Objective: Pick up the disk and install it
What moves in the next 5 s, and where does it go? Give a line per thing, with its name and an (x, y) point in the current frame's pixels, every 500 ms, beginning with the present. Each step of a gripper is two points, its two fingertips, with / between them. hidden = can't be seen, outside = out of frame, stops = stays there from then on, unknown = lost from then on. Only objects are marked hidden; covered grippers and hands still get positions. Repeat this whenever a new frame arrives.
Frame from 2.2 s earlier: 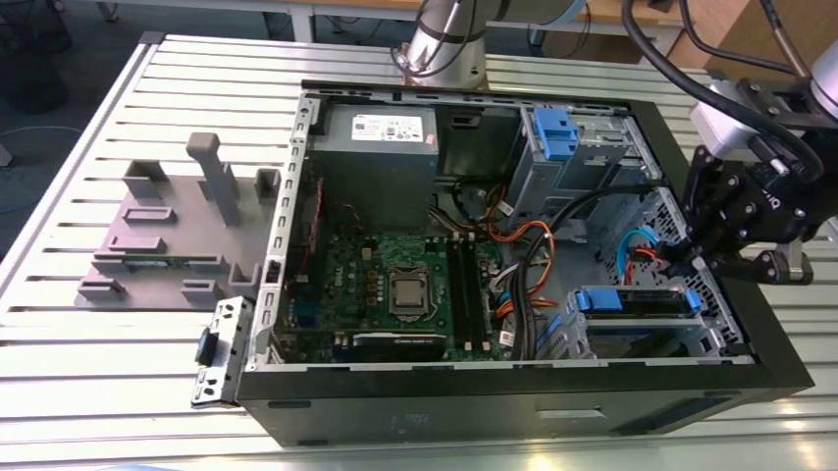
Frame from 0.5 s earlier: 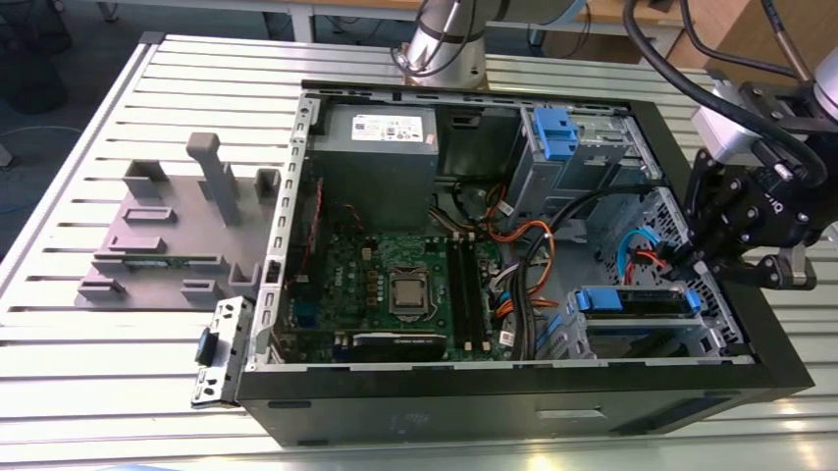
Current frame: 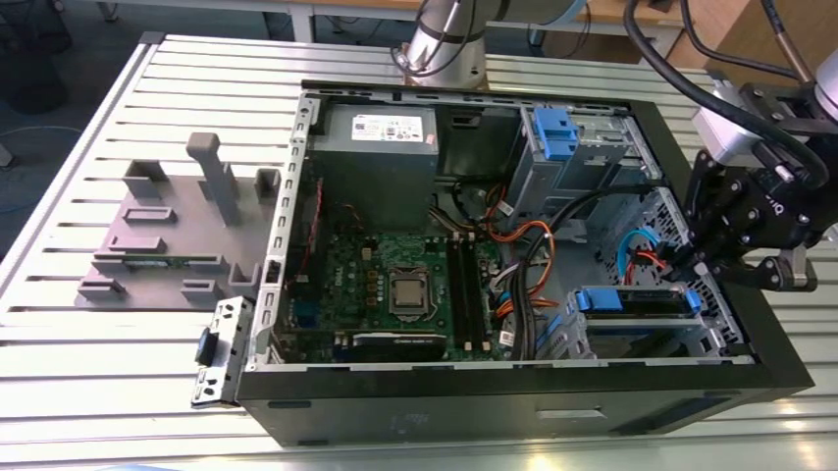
gripper: (681, 268)/(684, 275) (682, 269)/(685, 276) (682, 271)/(685, 278) (683, 272)/(686, 279) (683, 274)/(687, 281) (685, 277)/(688, 284) (684, 280)/(687, 287) (681, 281)/(684, 288) (678, 282)/(681, 289) (674, 283)/(677, 290) (672, 285)/(675, 291)

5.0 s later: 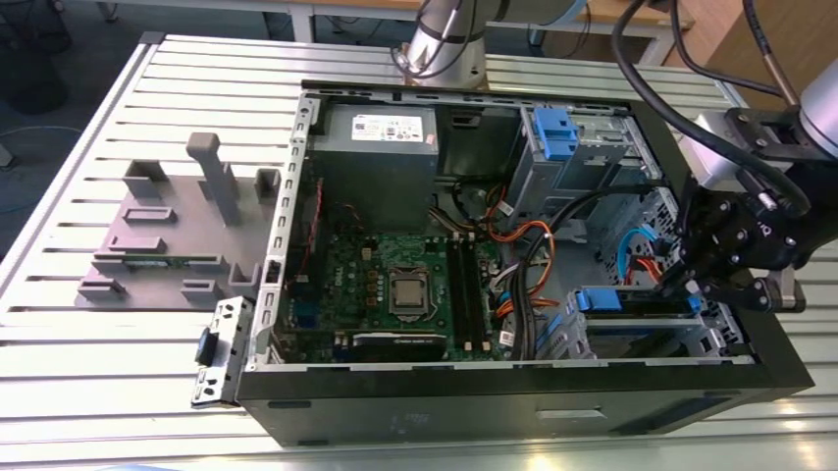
gripper: (672, 285)/(675, 291) (669, 286)/(672, 293) (667, 287)/(670, 294) (666, 288)/(669, 295) (665, 288)/(668, 295) (664, 284)/(670, 299) (666, 283)/(672, 297) (673, 276)/(679, 291) (678, 270)/(685, 285) (682, 270)/(686, 280) (682, 276)/(682, 276)

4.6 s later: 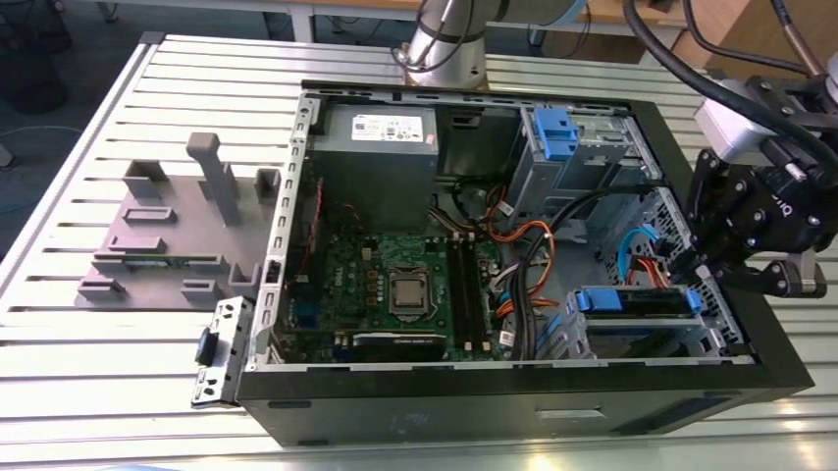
gripper: (682, 271)/(685, 278) (682, 277)/(682, 277) (680, 282)/(680, 283) (676, 286)/(676, 287) (673, 288)/(673, 289) (670, 290)/(670, 291) (670, 290)/(671, 290) (677, 284)/(678, 285) (683, 280)/(683, 280) (686, 278)/(686, 279) (690, 277)/(690, 278)

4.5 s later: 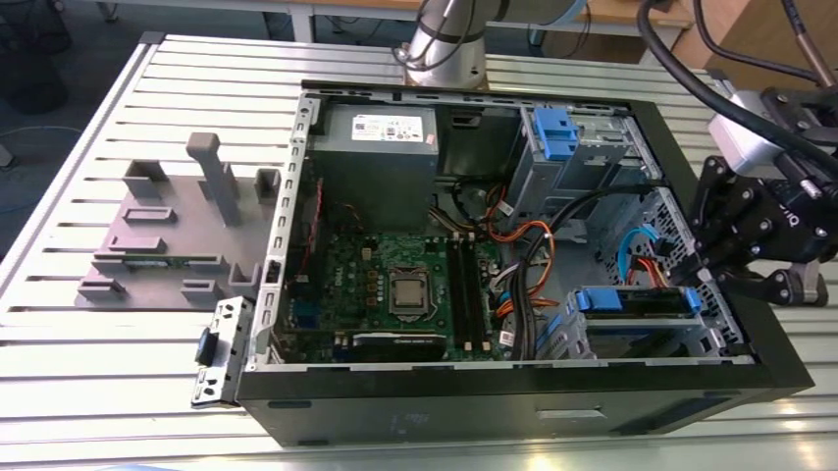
gripper: (686, 278)/(686, 279) (690, 277)/(690, 278) (693, 277)/(694, 278) (697, 277)/(697, 278) (699, 277)/(700, 277) (702, 276)/(702, 277) (704, 276)/(705, 276) (707, 275)/(707, 276) (710, 273)/(711, 274) (714, 271)/(714, 271) (718, 267)/(718, 268)

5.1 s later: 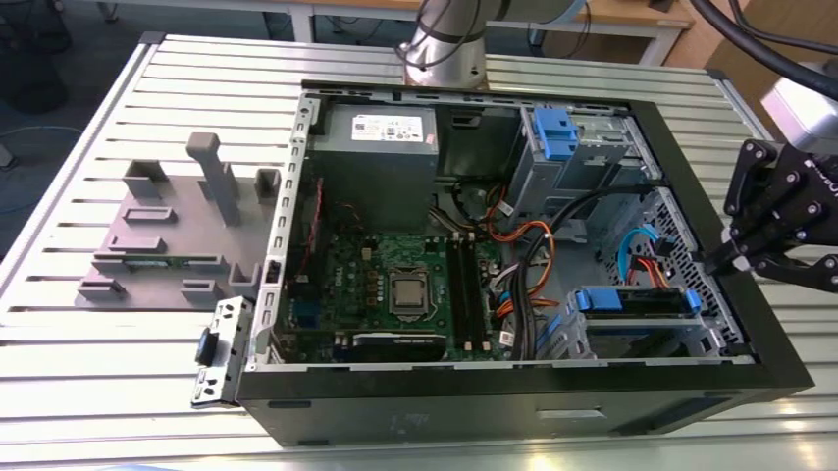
gripper: (719, 266)/(719, 267) (720, 265)/(721, 266) (720, 265)/(721, 266) (721, 265)/(721, 266) (717, 257)/(725, 274) (714, 252)/(728, 279) (713, 246)/(731, 284) (710, 245)/(730, 287) (696, 243)/(716, 284) (687, 234)/(706, 274) (677, 224)/(695, 263)

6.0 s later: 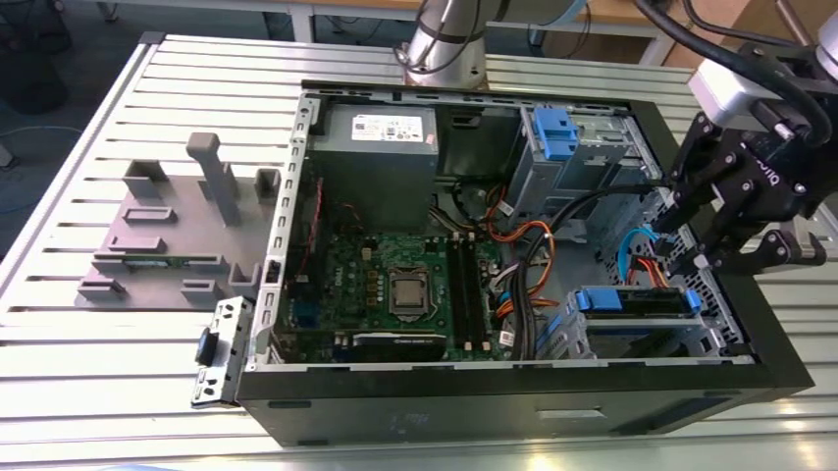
gripper: (664, 231)/(681, 269) (662, 234)/(679, 272) (662, 234)/(678, 271) (664, 242)/(674, 265) (667, 250)/(670, 257) (667, 250)/(670, 257) (667, 252)/(670, 258) (665, 257)/(668, 263) (662, 262)/(665, 269) (660, 267)/(662, 273) (658, 272)/(661, 278)

